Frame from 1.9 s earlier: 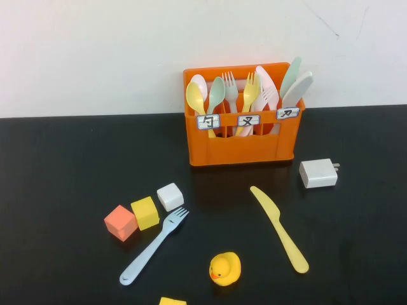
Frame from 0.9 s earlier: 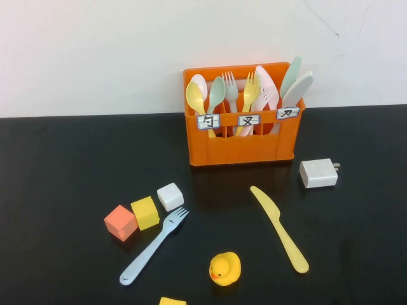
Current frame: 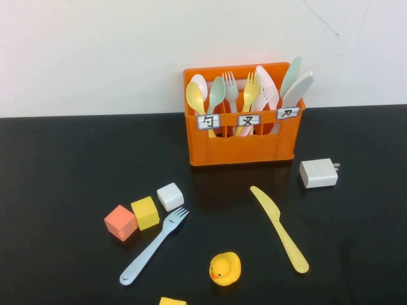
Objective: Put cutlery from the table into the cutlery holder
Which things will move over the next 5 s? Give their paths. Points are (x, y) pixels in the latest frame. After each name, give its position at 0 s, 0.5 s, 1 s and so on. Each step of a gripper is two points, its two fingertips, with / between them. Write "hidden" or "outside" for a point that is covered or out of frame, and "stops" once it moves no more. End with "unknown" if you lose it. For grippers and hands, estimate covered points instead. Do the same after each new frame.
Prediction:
robot's left gripper: outside outside outside outside outside (48, 302)/(48, 302) (134, 234)/(134, 234) (165, 235)/(178, 237) (169, 229)/(193, 234) (167, 236)/(188, 239) (159, 238)/(174, 241)
robot's right gripper: outside outside outside outside outside outside (376, 253)/(376, 253) (395, 263)/(395, 263) (397, 274)/(397, 274) (397, 274)/(397, 274) (394, 271)/(394, 271)

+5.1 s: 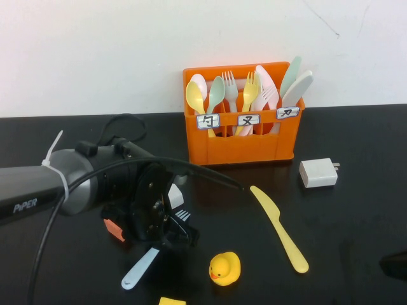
light blue fork: (156, 250) (153, 250) (172, 200) (223, 61) (242, 62) (248, 84) (252, 109) (253, 119) stops
robot's left gripper: (157, 241)/(171, 244) (158, 245)/(164, 246) (177, 191)/(184, 190) (222, 47)/(228, 45) (240, 45)/(246, 45) (243, 57)/(249, 58) (241, 63)/(253, 65) (236, 17)/(244, 18) (198, 78)/(198, 78) (157, 145)/(157, 145) (112, 252)/(112, 252)
robot's right gripper: (391, 269)/(391, 269) (389, 263)/(389, 263) (389, 258)/(389, 258) (390, 255)/(390, 255) (388, 262)/(388, 262) (387, 270)/(387, 270) (386, 275)/(386, 275) (383, 271)/(383, 271) (370, 267)/(370, 267) (343, 294)/(343, 294) (310, 257)/(310, 257)

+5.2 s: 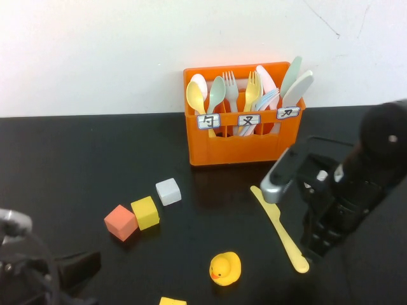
yellow knife: (280, 229) (280, 229) (280, 229) (285, 225) (283, 224) (280, 208) (269, 157) (275, 50) (281, 22) (283, 39) (283, 51)
robot's left gripper: (100, 258)/(100, 258) outside (86, 282)/(86, 282) (90, 273)/(90, 273) (91, 266)/(91, 266) (92, 258)/(92, 258) (92, 254)/(92, 254) (92, 248)/(92, 248) stops
robot's right gripper: (305, 243)/(305, 243) (280, 233)/(293, 218) (272, 237)/(289, 222) (283, 235)/(290, 227) (284, 234)/(288, 229) (281, 219)/(286, 214) (268, 161)/(273, 156) (259, 47)/(267, 42) (279, 24)/(287, 22) (277, 42)/(284, 41) (276, 55)/(283, 54)

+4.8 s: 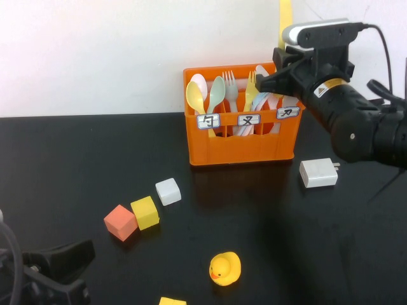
yellow knife: (284, 47) (281, 56) (278, 101) stops
robot's left gripper: (92, 248)/(92, 248) (92, 248)/(92, 248) (92, 248)/(92, 248) (91, 223)/(91, 223) (84, 209)/(84, 209) (80, 222)/(80, 222) (78, 223)/(78, 223) (71, 245)/(71, 245) (71, 246)/(71, 246) (33, 248)/(33, 248) outside
robot's right gripper: (276, 53)/(283, 52) (274, 63)/(281, 61) (261, 63)/(285, 59) (258, 5)/outside (303, 30)/(303, 30) (380, 137)/(380, 137) outside outside stops

